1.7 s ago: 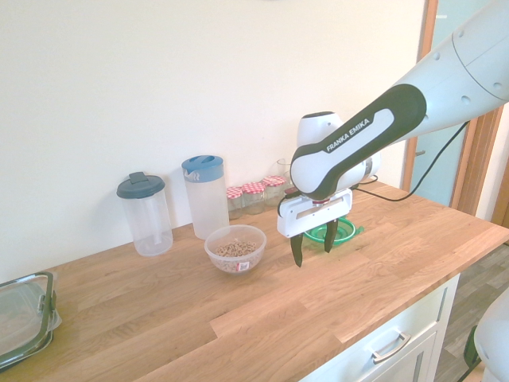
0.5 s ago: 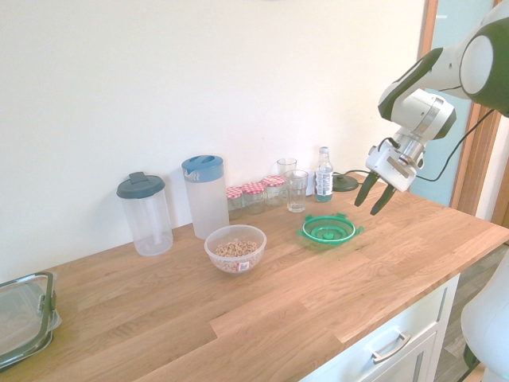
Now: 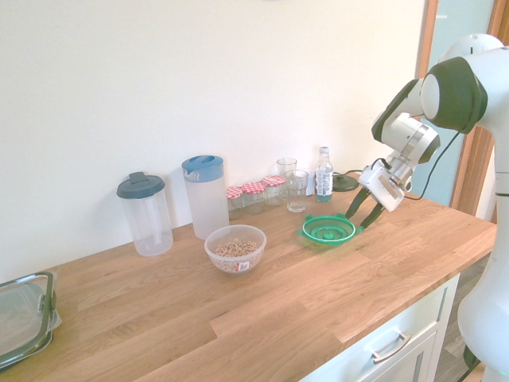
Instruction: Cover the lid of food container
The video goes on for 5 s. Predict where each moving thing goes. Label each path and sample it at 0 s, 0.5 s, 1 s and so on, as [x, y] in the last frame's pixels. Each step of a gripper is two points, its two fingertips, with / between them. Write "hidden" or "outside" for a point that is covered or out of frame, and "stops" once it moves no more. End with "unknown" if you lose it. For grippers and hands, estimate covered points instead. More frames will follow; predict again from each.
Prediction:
green round container lid: [328, 230] [328, 230] [328, 230] [325, 232] [322, 234] [333, 226] [367, 186] [362, 174] [344, 168] [318, 167] [284, 185]
robot gripper: [346, 219]/[361, 228] [339, 219]/[355, 228] [333, 221]/[348, 229] [331, 228]/[342, 233] [333, 231]/[337, 233] [341, 222]/[345, 223] [374, 179]/[381, 177] [366, 161]/[371, 157] [344, 152]/[347, 146] [314, 150]/[317, 144] [275, 170]/[277, 164]

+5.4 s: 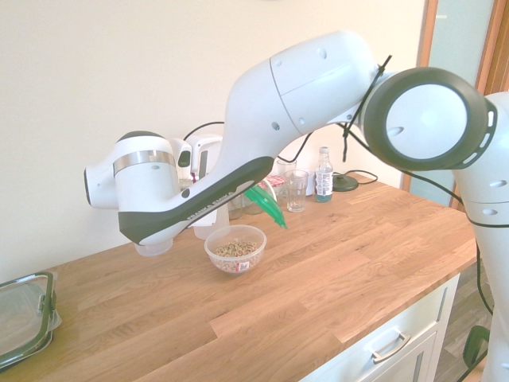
green round container lid: [257, 199] [251, 203] [245, 208] [239, 212] [240, 220] [239, 219] [239, 221] [237, 226] [236, 232] [234, 239] [233, 241]
robot gripper: [244, 185]/[246, 179] [237, 192]/[238, 185] [230, 198]/[231, 192] [224, 204]/[224, 198] [224, 213]/[224, 206] [223, 212]/[223, 205] [223, 217]/[223, 209] [221, 225]/[223, 209] [219, 234]/[224, 206] [216, 244]/[224, 204] [221, 242]/[237, 203]

